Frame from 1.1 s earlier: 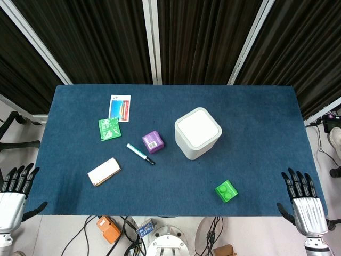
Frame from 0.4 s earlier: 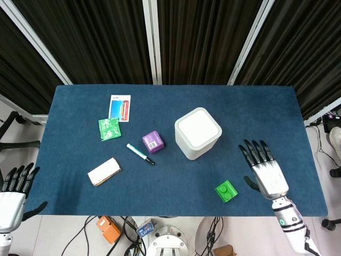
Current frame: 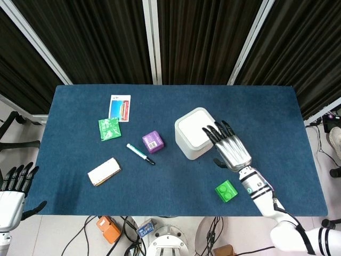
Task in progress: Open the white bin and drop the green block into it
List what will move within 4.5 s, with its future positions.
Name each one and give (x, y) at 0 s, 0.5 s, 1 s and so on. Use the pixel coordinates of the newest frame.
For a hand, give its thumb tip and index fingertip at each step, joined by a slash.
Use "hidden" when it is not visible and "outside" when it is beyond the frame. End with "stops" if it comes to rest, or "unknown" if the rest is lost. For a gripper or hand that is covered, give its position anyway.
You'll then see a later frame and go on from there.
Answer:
green block: (226, 191) (226, 191) (226, 191) (226, 191) (226, 191) (222, 173) (210, 136) (193, 131) (195, 134) (192, 136)
right robot hand: (214, 159)/(202, 129) (208, 161)/(196, 132) (213, 160)/(202, 129) (229, 191)/(215, 164) (228, 199)/(214, 176) (223, 182)/(216, 163) (210, 146)/(206, 124) (203, 146)/(195, 116) (246, 173)/(241, 140) (278, 198)/(279, 165)

